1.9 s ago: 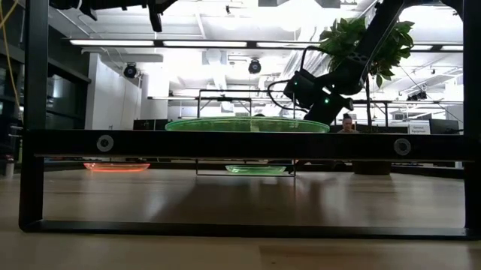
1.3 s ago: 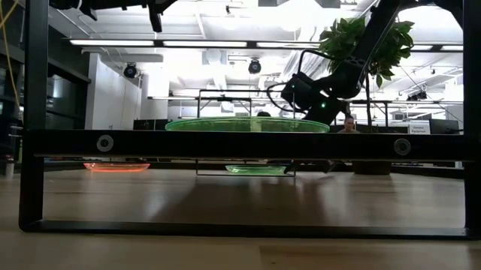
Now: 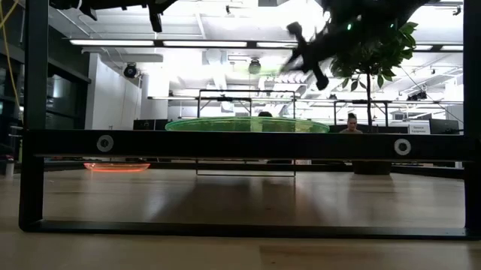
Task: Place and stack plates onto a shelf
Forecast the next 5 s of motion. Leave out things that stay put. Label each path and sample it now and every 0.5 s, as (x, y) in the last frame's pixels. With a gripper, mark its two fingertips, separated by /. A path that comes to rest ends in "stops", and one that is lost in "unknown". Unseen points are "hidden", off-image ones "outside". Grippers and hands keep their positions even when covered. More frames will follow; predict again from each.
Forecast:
green translucent plate: (257, 73) (242, 2) (244, 56) (247, 115) (242, 118) (240, 124) stops
orange translucent plate: (116, 167) (116, 167) (116, 167) (116, 167) (116, 167) (116, 167) (116, 167) (116, 167) (116, 167) (115, 166) (112, 154)
robot's left gripper: outside outside outside outside outside outside (169, 54)/(174, 51) (127, 135)/(132, 135) (121, 152)/(128, 156) (115, 165)/(121, 170) (116, 158)/(116, 158)
robot's right gripper: (280, 73)/(280, 73) (262, 13)/(262, 13) (282, 77)/(282, 77) (285, 99)/(285, 99) (271, 75)/(285, 101) (286, 19)/(300, 54) (299, 30)/(315, 60) (297, 33)/(315, 62) (298, 36)/(317, 65) stops

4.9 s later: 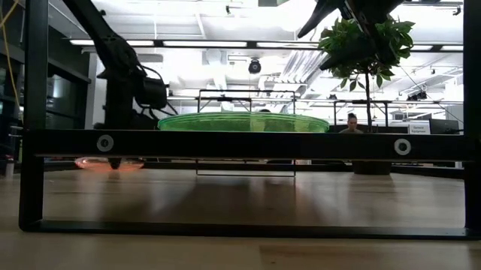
orange translucent plate: (110, 163) (123, 117) (188, 37) (222, 29) (234, 69) (247, 108) (252, 127) hidden hidden hidden hidden
robot's left gripper: (115, 166)/(115, 167) (128, 103)/(128, 103) outside outside (237, 95)/(237, 95) (241, 111)/(241, 111) (240, 117)/(240, 118) (237, 113)/(235, 113) (274, 92)/(274, 92) (246, 127)/(246, 127) (245, 144)/(245, 144)
robot's right gripper: (299, 38)/(319, 67) (299, 38)/(319, 67) outside/(324, 23) outside/(335, 28) (323, 2)/(336, 31) (324, 3)/(337, 33) (324, 5)/(338, 33) (324, 5)/(338, 34) (324, 6)/(338, 35) (322, 14)/(337, 41) (320, 18)/(336, 45)

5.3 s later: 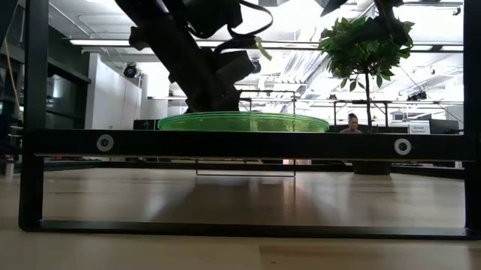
orange translucent plate: hidden hidden hidden hidden hidden hidden hidden (68, 35) (193, 67) (233, 95) (245, 116)
robot's left gripper: (245, 142)/(245, 142) (249, 133)/(249, 133) (189, 32)/(189, 32) (63, 86)/(48, 77) (19, 169)/outside outside (36, 165)/(36, 165) (101, 63)/(101, 63) (161, 89)/(161, 89) (195, 107)/(195, 107) (209, 110)/(209, 110)
robot's right gripper: (320, 18)/(336, 45) (320, 18)/(336, 45) (328, 24)/(343, 52) (328, 25)/(344, 53) (330, 30)/(346, 57) stops

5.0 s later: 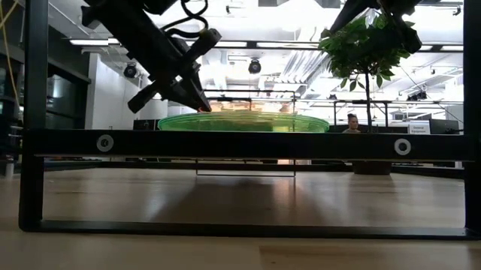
robot's left gripper: (209, 110)/(209, 110) (207, 112)/(209, 111) (202, 116)/(212, 110) (218, 42)/(223, 29) outside (161, 14)/(161, 14) (135, 32)/(135, 32) (129, 46)/(129, 46) (124, 63)/(124, 63) stops
robot's right gripper: (330, 34)/(348, 59) (327, 42)/(346, 65) (327, 42)/(346, 66) (312, 2)/(325, 34) outside outside outside outside outside outside outside

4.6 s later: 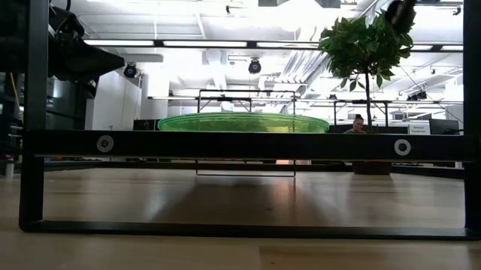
robot's right gripper: outside outside (397, 18)/(397, 18) (388, 59)/(388, 59) (383, 64)/(383, 64) stops

